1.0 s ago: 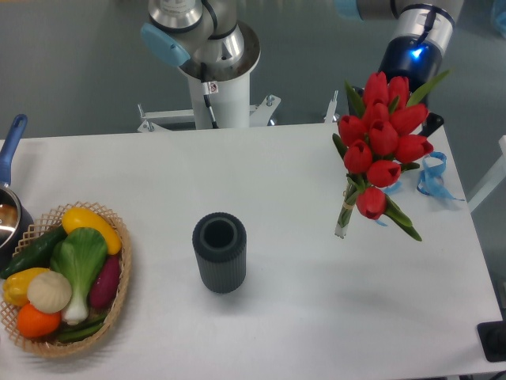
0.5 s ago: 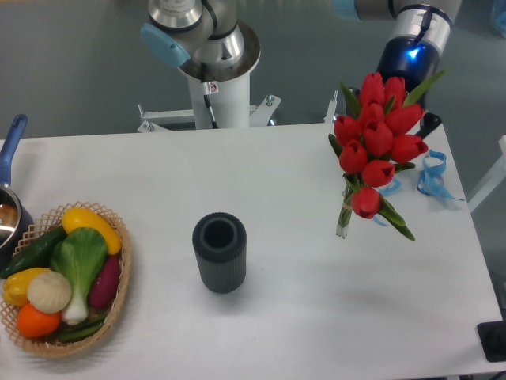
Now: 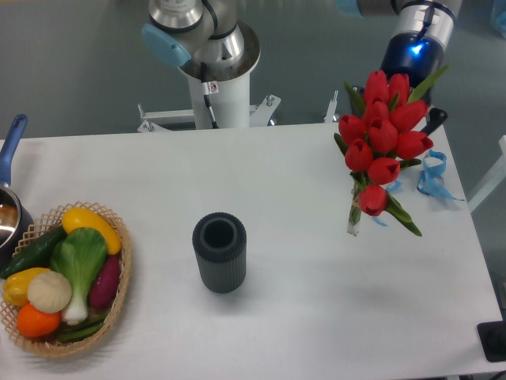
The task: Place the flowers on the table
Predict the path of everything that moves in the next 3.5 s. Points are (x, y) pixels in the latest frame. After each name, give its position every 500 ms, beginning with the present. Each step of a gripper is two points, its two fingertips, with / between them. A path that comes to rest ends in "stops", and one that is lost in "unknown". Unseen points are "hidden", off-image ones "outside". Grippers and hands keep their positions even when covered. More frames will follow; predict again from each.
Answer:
red tulip bouquet: (383, 145) (369, 165) (352, 205) (345, 243) (340, 276) (333, 284) (316, 271) (312, 268)
gripper: (386, 168)/(362, 161) (390, 175)/(367, 171) (370, 205)/(352, 199) (370, 234)/(355, 226) (368, 262)/(354, 253) (366, 271)/(351, 262) (380, 275)/(340, 251) (422, 238)/(376, 214)

